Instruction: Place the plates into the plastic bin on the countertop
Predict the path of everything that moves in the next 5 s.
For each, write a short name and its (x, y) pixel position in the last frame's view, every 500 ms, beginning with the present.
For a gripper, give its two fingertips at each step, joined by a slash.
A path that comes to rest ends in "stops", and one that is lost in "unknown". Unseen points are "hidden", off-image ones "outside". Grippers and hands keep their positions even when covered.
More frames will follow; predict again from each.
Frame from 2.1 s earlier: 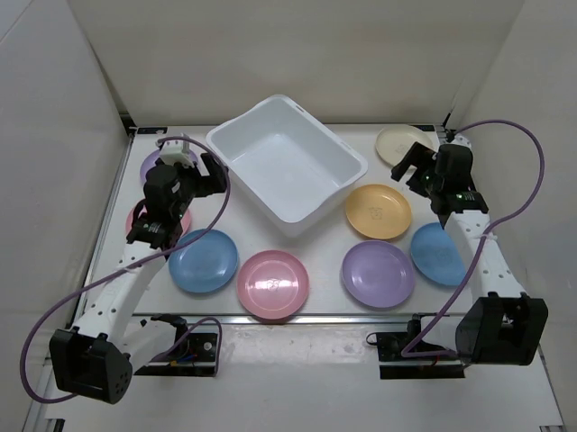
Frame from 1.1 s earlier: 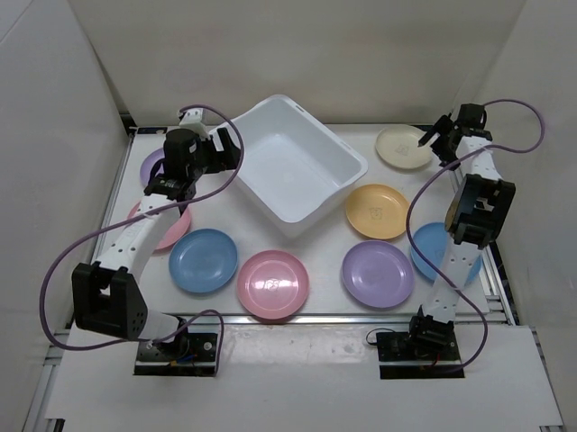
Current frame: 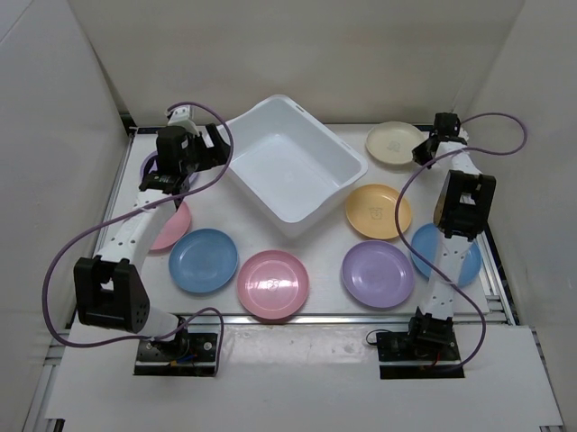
cream plate: (395, 143) (380, 99) (284, 136) (280, 172) stops
pink plate: (159, 221) (159, 221) (159, 221) (159, 221) (159, 221) (159, 221) (148, 217) (156, 193) (223, 129) (268, 131) (280, 156)
purple plate: (170, 168) (170, 168) (170, 168) (170, 168) (170, 168) (170, 168) (171, 162) (171, 156) stops
robot's left gripper: (203, 153)/(230, 148) (182, 168)/(205, 155) (161, 179)/(184, 162) (137, 208)/(154, 184) (128, 245)/(140, 220) (133, 251)/(141, 233) (130, 238)/(130, 237) (101, 225)/(101, 224) (173, 137)/(173, 136) (244, 131)/(245, 131) (251, 155)/(252, 155)
robot's right gripper: (416, 159)/(416, 159) (416, 98)/(416, 98) (310, 139)/(310, 139) (304, 167)/(311, 167) (290, 143)/(316, 143) (334, 103)/(360, 109) (343, 115)/(368, 123) (357, 114)/(381, 125) (384, 144)/(407, 158) (415, 170)/(436, 189) (415, 177)/(436, 196)

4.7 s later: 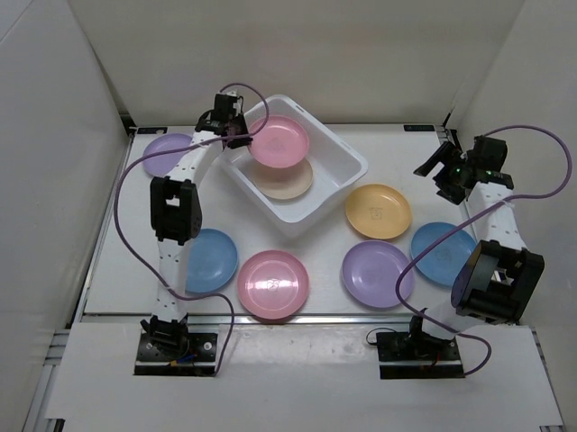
pink plate: (279, 141) (281, 163) (282, 174) (281, 172) (279, 169) stops
orange plate: (379, 212) (379, 212) (379, 212) (376, 210) (394, 180) (401, 139) (348, 149) (296, 160) (278, 165) stops
blue plate: (203, 261) (203, 261) (203, 261) (203, 261) (203, 261) (203, 261) (203, 261) (203, 261) (203, 261) (203, 248) (176, 200)
robot's left gripper: (250, 143)/(250, 143) (246, 155)/(259, 154) (245, 135)/(271, 135) (208, 149)/(237, 146) (169, 201)/(196, 188) (157, 234)/(180, 215) (154, 257)/(176, 235) (153, 271)/(173, 249) (163, 271)/(174, 258) (179, 264)/(179, 264) (146, 227)/(147, 227)
robot's right gripper: (416, 171)/(438, 191) (414, 181)/(435, 199) (399, 195)/(422, 209) (395, 201)/(411, 208) (417, 192)/(417, 192) (426, 119)/(426, 119) (318, 136)/(318, 136) (314, 149)/(317, 149) (303, 144)/(330, 142) (346, 111)/(376, 114) (377, 145)/(407, 154)

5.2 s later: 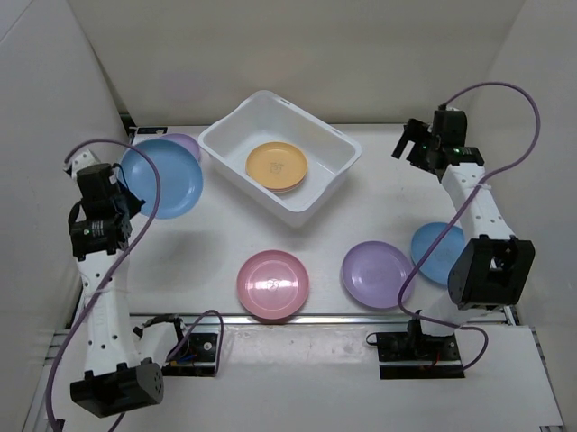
blue plate: (160, 178) (237, 132) (277, 145) (277, 153) (276, 160) stops
blue plate: (445, 255) (445, 255) (445, 255) (445, 255) (445, 255) (445, 255) (441, 248) (435, 225) (387, 171) (306, 134) (282, 151)
robot's left gripper: (130, 200)/(130, 200) (198, 140)/(198, 140) (248, 143)/(248, 143) (240, 156)/(262, 155) (248, 132)/(273, 133) (242, 106)/(269, 108) (222, 133)/(251, 135) (214, 139)/(244, 140) (199, 165)/(228, 162) (206, 218)/(234, 215) (214, 235)/(240, 232)
robot's right gripper: (396, 152)/(424, 165) (435, 172)/(460, 192) (447, 186)/(470, 209) (450, 200)/(472, 226) (448, 239)/(466, 268) (440, 271)/(451, 299) (443, 267)/(450, 289) (457, 261)/(457, 261) (444, 181)/(444, 181) (336, 134)/(336, 134) (307, 147)/(309, 147)

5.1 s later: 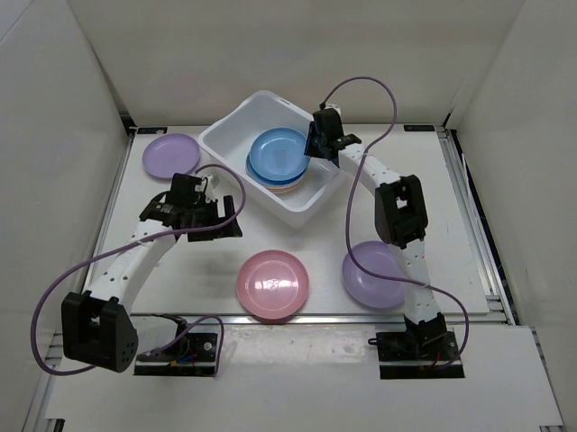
pink plate: (272, 284) (272, 284) (272, 284) (279, 250) (285, 190) (281, 133) (274, 158) stops
purple plate: (378, 274) (378, 274) (378, 274) (378, 274) (378, 274) (378, 274) (378, 274) (378, 274) (376, 272) (390, 224) (374, 136)
robot's left gripper: (215, 237)/(241, 234) (223, 253)/(249, 250) (235, 272)/(255, 273) (241, 261)/(242, 261) (244, 203)/(245, 203) (250, 129)/(251, 129) (242, 148)/(258, 149) (241, 119)/(268, 121) (228, 127)/(256, 130) (190, 162)/(221, 160) (165, 186)/(195, 177)
robot's right gripper: (305, 150)/(313, 151) (300, 123)/(328, 127) (368, 120)/(398, 131) (405, 127)/(434, 144) (421, 146)/(447, 165) (412, 176)/(438, 194) (418, 199)/(444, 218) (399, 247)/(423, 269) (396, 267)/(409, 282) (416, 244)/(416, 244) (404, 153)/(404, 153)

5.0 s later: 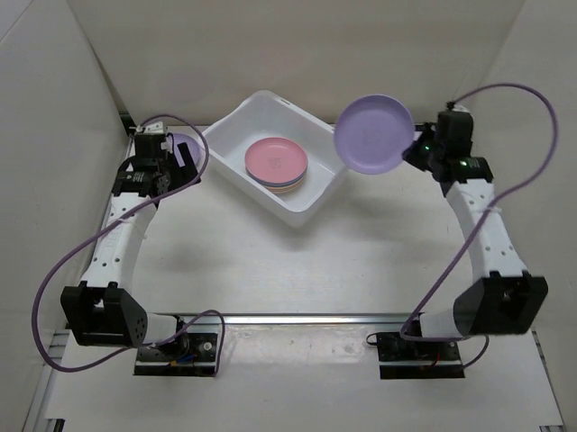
purple plate: (374, 134) (301, 128) (285, 146) (278, 154) stops
purple plate: (171, 156) (171, 156) (171, 156) (172, 155) (174, 153) (163, 142) (151, 107) (265, 120) (275, 149) (276, 155) (276, 156)
robot's left gripper: (165, 186)/(195, 177) (151, 208)/(176, 191) (148, 201)/(169, 182) (149, 191)/(166, 172) (152, 179)/(160, 165) (145, 182)/(145, 181) (129, 125)/(129, 124) (243, 125)/(244, 125) (244, 143)/(252, 142) (236, 130)/(261, 128) (189, 160)/(220, 154)
robot's right gripper: (404, 152)/(404, 152) (315, 133)/(315, 133) (299, 147)/(318, 151) (323, 115)/(350, 121) (368, 138)/(396, 148) (392, 128)/(422, 140) (388, 134)/(418, 147) (391, 141)/(420, 154) (399, 146)/(428, 160) (401, 147)/(431, 162) (392, 161)/(421, 175)

